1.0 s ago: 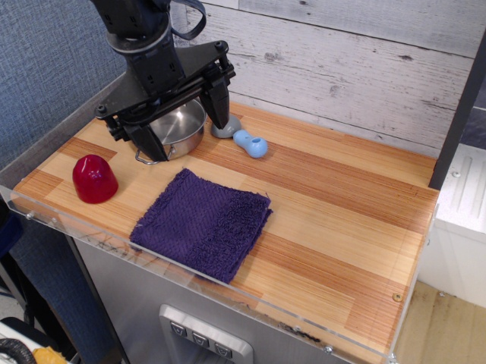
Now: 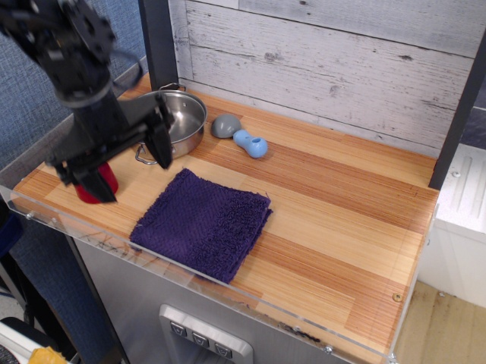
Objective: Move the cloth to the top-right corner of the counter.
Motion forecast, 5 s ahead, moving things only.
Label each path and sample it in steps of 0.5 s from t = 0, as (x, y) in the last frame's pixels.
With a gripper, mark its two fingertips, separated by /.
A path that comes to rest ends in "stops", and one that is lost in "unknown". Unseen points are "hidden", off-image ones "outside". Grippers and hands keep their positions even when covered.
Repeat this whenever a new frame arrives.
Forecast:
purple cloth: (204, 224) (204, 224) (206, 221) (235, 195) (296, 168) (352, 175) (364, 186) stops
gray scoop with blue handle: (238, 135) (238, 135) (238, 135) hidden (245, 133) (251, 137) (257, 137) stops
black robot gripper: (109, 202)/(166, 168) (159, 226)/(213, 199) (194, 231)/(245, 208) (224, 206)/(271, 184) (286, 177)/(330, 158) (343, 182)/(388, 163) (354, 190)/(401, 172) (360, 152)/(410, 127) (360, 115)/(415, 81) (354, 84)/(412, 44) (354, 84)/(412, 44)

